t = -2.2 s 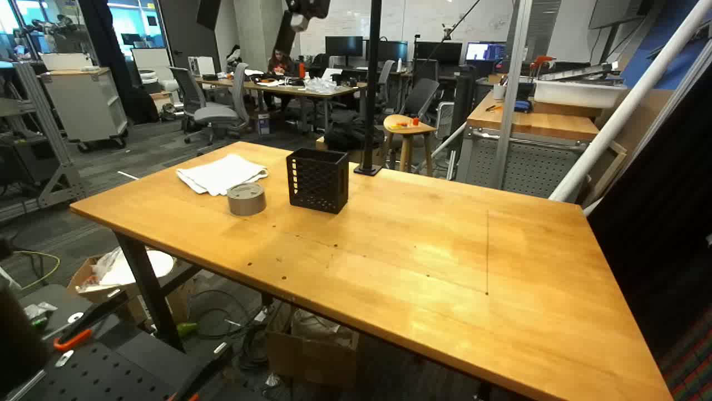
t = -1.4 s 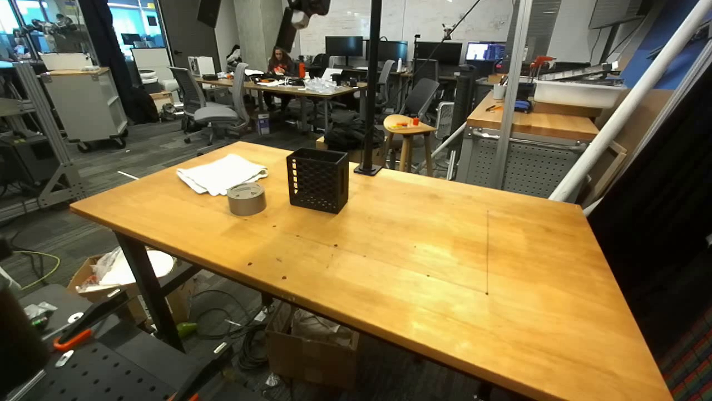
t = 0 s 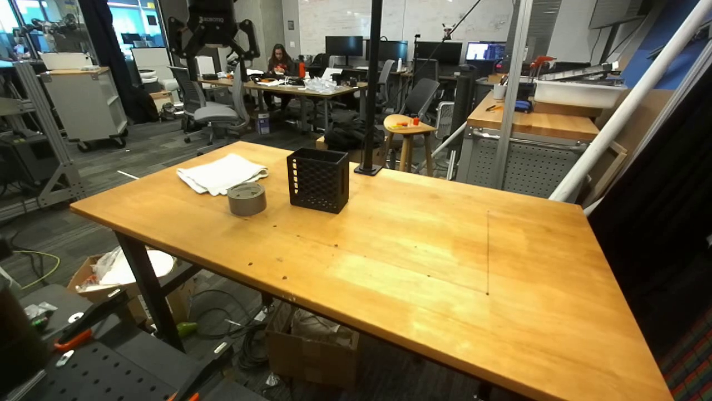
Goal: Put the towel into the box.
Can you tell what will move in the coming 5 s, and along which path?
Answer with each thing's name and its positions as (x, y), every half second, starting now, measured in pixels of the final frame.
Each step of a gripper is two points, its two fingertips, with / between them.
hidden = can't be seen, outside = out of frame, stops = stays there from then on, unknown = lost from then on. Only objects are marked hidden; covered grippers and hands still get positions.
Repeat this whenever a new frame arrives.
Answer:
white towel: (222, 174) (222, 174) (222, 174) (222, 174) (222, 174) (222, 174) (220, 175) (218, 176) (218, 171) (228, 155) (256, 131)
gripper: (245, 82)/(198, 82) (247, 92)/(206, 94) (249, 103)/(213, 106) (241, 128)/(208, 130) (236, 151)/(205, 153) (235, 171)/(205, 171) (232, 178)/(207, 177) (219, 179)/(210, 178) (214, 173)/(212, 173) (229, 144)/(228, 144) (260, 121)/(259, 121)

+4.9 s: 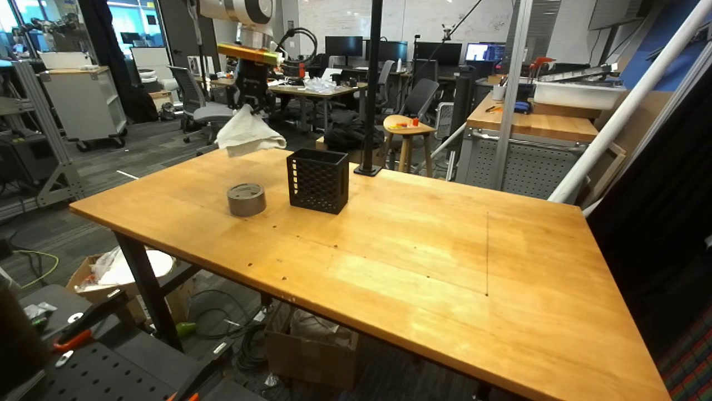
white towel: (249, 134) (275, 126) (299, 127) (319, 139) (326, 153) (318, 157) (318, 156) (327, 163) stops
gripper: (251, 125)/(250, 125) (278, 116)/(277, 115) (300, 116)/(299, 116) (321, 128)/(320, 128) (325, 142)/(324, 142) (310, 149)/(308, 149) (312, 148)/(310, 148) (320, 168)/(319, 167) (311, 171)/(309, 171) (311, 172)/(309, 172) (317, 173)/(304, 171)

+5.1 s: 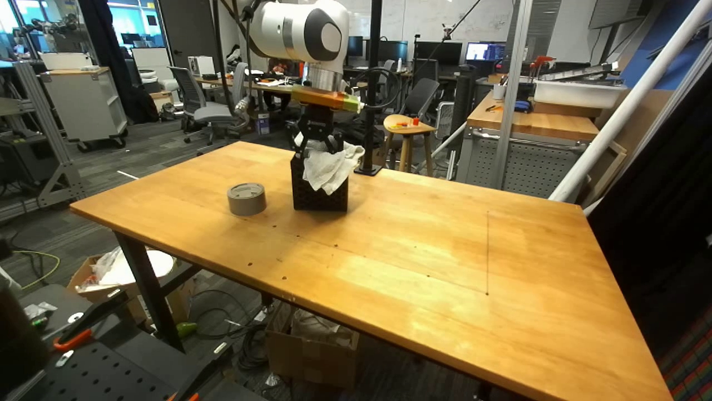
gripper: (318, 172)/(303, 170) (326, 158)/(291, 153) (334, 135)/(298, 133) (323, 129)/(309, 129) (311, 136)/(310, 136) (312, 151)/(311, 151) (317, 167)/(316, 167) (311, 187)/(310, 187) (309, 196)/(308, 196) (316, 179)/(315, 178) (321, 153)/(320, 152)

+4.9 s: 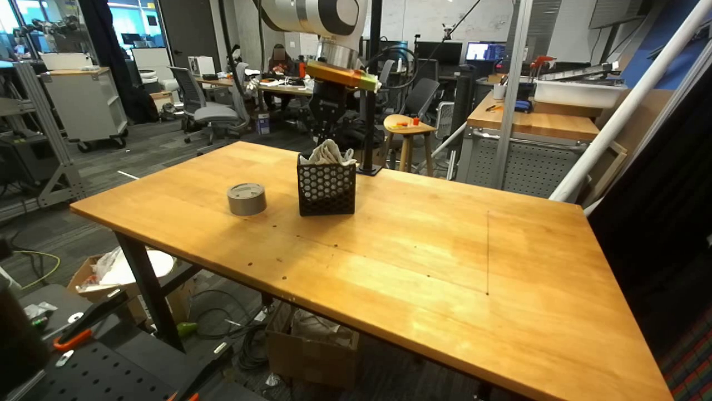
white towel: (327, 169) (327, 169) (327, 169) (327, 170) (327, 173) (327, 176) (328, 181) (328, 186) (329, 189) (333, 190) (339, 190)
gripper: (321, 155)/(319, 155) (324, 139)/(322, 139) (318, 145)/(317, 145) (312, 151)/(311, 151) (316, 151)/(315, 150) (325, 153)/(324, 153) (327, 165)/(326, 165) (322, 180)/(321, 179) (317, 192)/(316, 192) (318, 194)/(317, 194) (331, 182)/(330, 181)

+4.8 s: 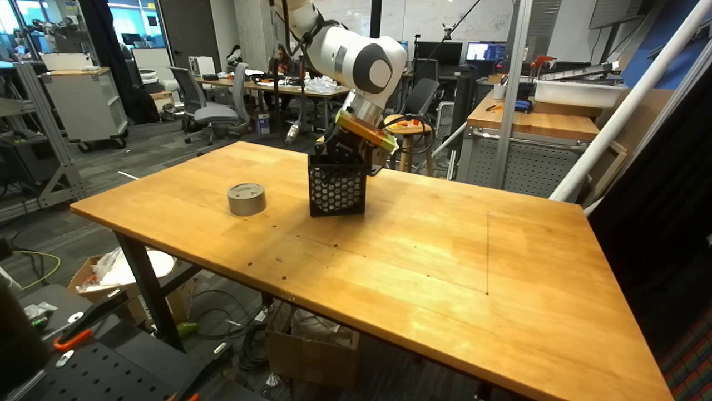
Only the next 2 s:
gripper: (324, 190)/(323, 190) (340, 166)/(339, 165) (356, 151)/(354, 151) (375, 148)/(360, 147) (374, 151)/(359, 149)

